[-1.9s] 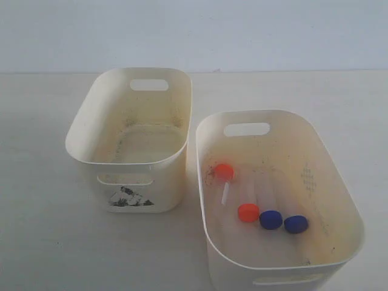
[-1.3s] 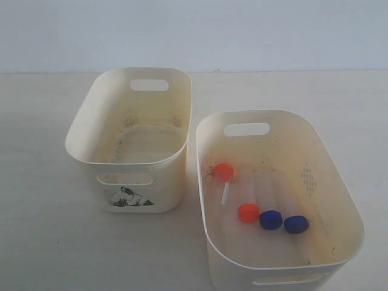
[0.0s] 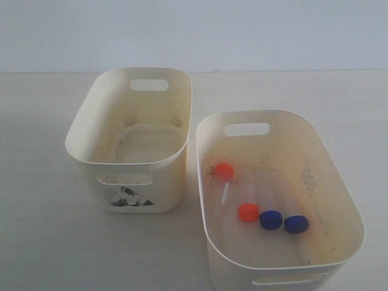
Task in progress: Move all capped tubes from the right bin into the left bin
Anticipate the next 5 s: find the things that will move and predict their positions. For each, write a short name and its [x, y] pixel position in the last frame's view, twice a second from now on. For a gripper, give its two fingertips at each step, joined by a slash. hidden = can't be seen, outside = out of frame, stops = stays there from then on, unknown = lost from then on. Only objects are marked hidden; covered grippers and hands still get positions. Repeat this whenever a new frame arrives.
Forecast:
orange-capped clear tube: [247, 194] [247, 194] [247, 194] [247, 194] [247, 194] [247, 194] [247, 194] [250, 194] [254, 148] [170, 70] [129, 141]
blue-capped clear tube: [267, 201] [267, 201] [267, 201] [267, 201] [267, 201] [267, 201] [267, 201] [272, 203] [257, 204] [241, 204] [238, 204]
robot's right gripper: outside outside [270, 123]/[271, 123] [265, 180]/[265, 180] [248, 181]/[248, 181] [237, 184]/[265, 182] [233, 193]/[263, 191] [239, 206]/[259, 205] [241, 171]/[262, 170] [145, 69]/[170, 74] [135, 77]/[142, 78]

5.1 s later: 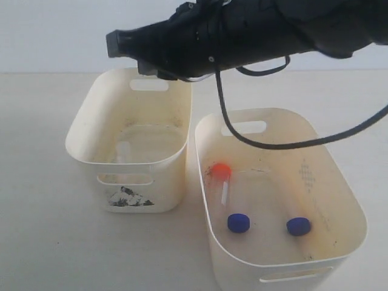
orange-capped clear tube: [124, 162] [114, 169] stops
blue-capped clear tube: [238, 204] [238, 204] [238, 204] [238, 204] [238, 204] [238, 204] [240, 204] [245, 204] [231, 170] [191, 89] hidden
robot's right gripper: [138, 63]/[139, 63] [253, 52]/[254, 52] [267, 153]/[267, 153] [248, 177]/[248, 177] [247, 186]/[248, 186] [229, 204]/[258, 206] [227, 193]/[255, 195] [230, 212]/[255, 214] [226, 181]/[246, 182] [189, 48]/[212, 51] [149, 101]/[172, 100]

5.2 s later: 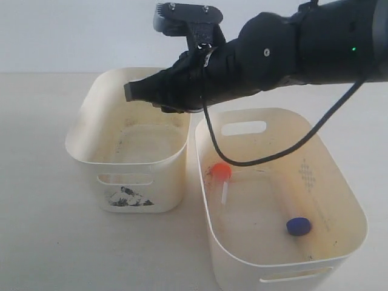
blue-capped clear tube: hidden [151, 166] [139, 165] [131, 165] stops
orange-capped tube with white label: [220, 191] [220, 191] [220, 191] [220, 191] [220, 191] [220, 191] [220, 191] [220, 192] [222, 194] [224, 193] [226, 152]
robot's right gripper: [152, 98]/[167, 97] [191, 65]/[191, 65] [236, 147]/[236, 147] [231, 191]/[231, 191] [231, 199]/[231, 199] [223, 186]/[244, 190] [215, 175]/[254, 184] [213, 173]/[253, 184] [202, 178]/[241, 189] [214, 187]/[232, 192] [209, 130]/[228, 134]

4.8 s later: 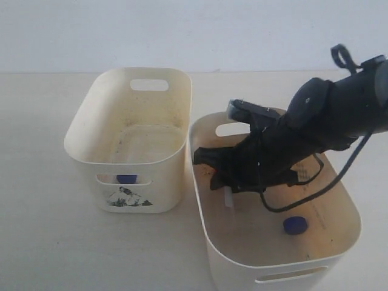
orange-capped tube with white label: [225, 192] [227, 93] [164, 64] [158, 147] hidden [172, 143] stops
robot's right gripper: [213, 184]/[230, 188] [214, 68]/[234, 76] [143, 41]/[166, 45] [144, 81]/[149, 81] [154, 139]/[154, 139] [241, 183]/[241, 183] [275, 161]/[275, 161] [267, 192]/[268, 192] [288, 217]/[288, 217] [279, 233]/[279, 233] [251, 245]/[309, 213]

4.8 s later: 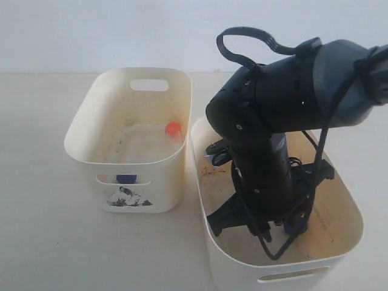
blue-capped clear tube: [287, 206] [287, 206] [287, 206] hidden hidden hidden [255, 207] [260, 213] [266, 222] [269, 230] [270, 233]
robot's right gripper: [267, 239]/[291, 226] [244, 241]/[305, 209] [248, 248]/[305, 216] [248, 251]/[294, 226] [269, 238]/[269, 238] [269, 238]/[269, 237] [263, 243]/[290, 224] [292, 256]/[302, 248] [301, 232]/[301, 232] [302, 179]/[302, 179] [257, 218]/[257, 218]

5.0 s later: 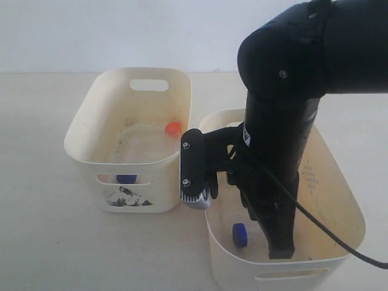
blue-capped clear tube: [270, 233] [268, 230] [267, 228] [265, 225] [269, 221] [285, 196] [247, 112] [149, 39] [131, 137] [124, 177] [125, 178]
cream bin with checkered mark: [281, 198] [280, 198] [279, 198] [279, 198] [283, 198] [304, 198] stops
robot's right gripper: [257, 218]/[257, 218] [258, 208]/[255, 179] [259, 233]/[256, 195] [255, 240]/[252, 203] [249, 245]/[247, 214] [265, 214]/[263, 189] [212, 114]/[219, 85] [100, 12]/outside outside outside outside

